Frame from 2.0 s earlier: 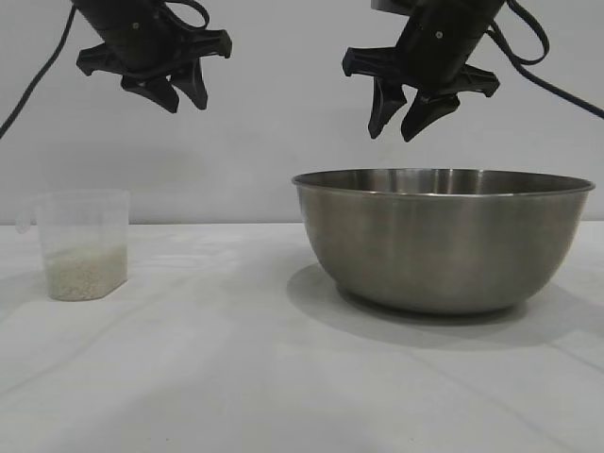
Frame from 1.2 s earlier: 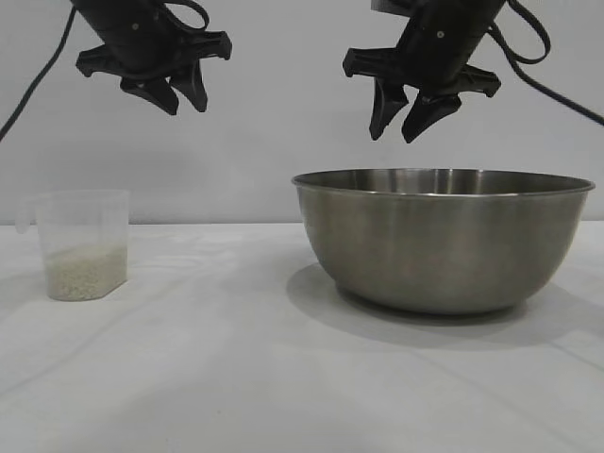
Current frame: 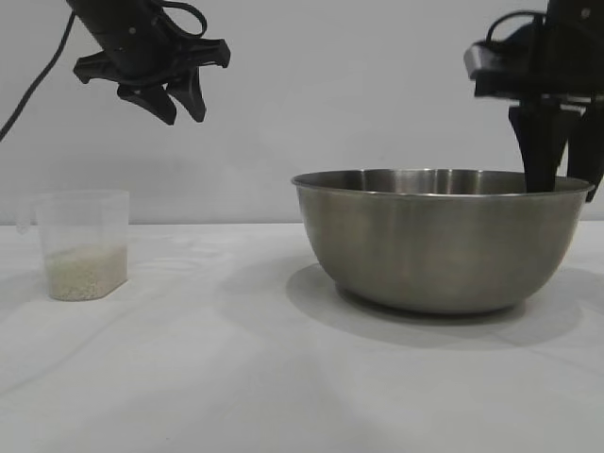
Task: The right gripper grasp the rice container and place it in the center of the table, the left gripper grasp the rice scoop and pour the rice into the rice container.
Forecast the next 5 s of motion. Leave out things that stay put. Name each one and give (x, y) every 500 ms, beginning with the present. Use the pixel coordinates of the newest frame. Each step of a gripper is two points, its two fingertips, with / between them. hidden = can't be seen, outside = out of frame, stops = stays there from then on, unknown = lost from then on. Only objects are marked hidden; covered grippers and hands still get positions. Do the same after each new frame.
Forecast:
stainless steel bowl: (443, 240) (382, 242) (331, 247) stops
left gripper: (172, 124)/(201, 121) (172, 124)/(201, 121) (172, 124)/(201, 121) (172, 124)/(200, 121) (171, 124)/(200, 121) (170, 125)/(199, 123) (168, 126)/(198, 125) (162, 119)/(191, 119) (151, 106)/(180, 108) (126, 40)/(132, 23) (34, 102)/(34, 59)
right gripper: (542, 202)/(587, 200) (487, 208)/(504, 196) (427, 199)/(465, 188) (470, 116)/(520, 113) outside outside outside outside outside outside outside

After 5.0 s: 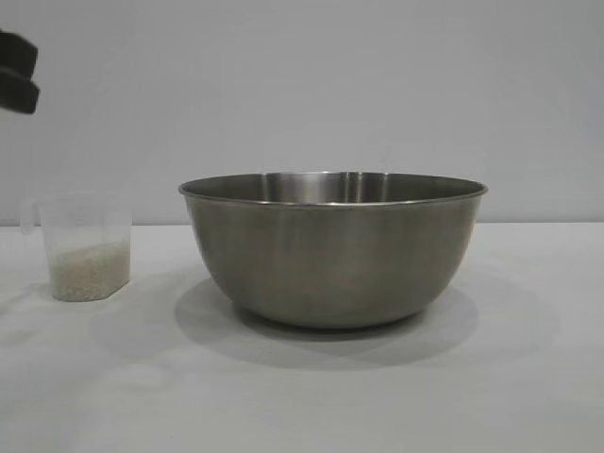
clear plastic rice scoop: (82, 244) (82, 244) (82, 244) (82, 244) (106, 227) (167, 182) (228, 138) (274, 108) (294, 105) (293, 96) (206, 93)
left gripper: (34, 102)/(34, 59) (4, 177)/(3, 144) (27, 223)/(9, 203) (54, 245)/(25, 226) (101, 224)/(72, 204) (174, 163)/(159, 146) (248, 103)/(245, 89) (304, 62)/(311, 49) (332, 54)/(340, 41) (323, 48)/(327, 36) (218, 75)/(207, 72)

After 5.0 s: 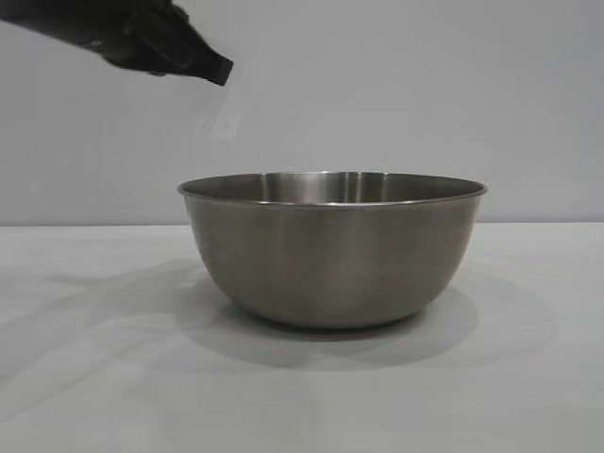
clear plastic rice scoop: (213, 91) (121, 125) (115, 194) (113, 237) (115, 248) (118, 248) stops
left gripper: (227, 75)/(217, 70) (115, 81)/(102, 95) (106, 151)/(96, 165) (101, 193)/(93, 206) outside outside outside outside outside outside outside

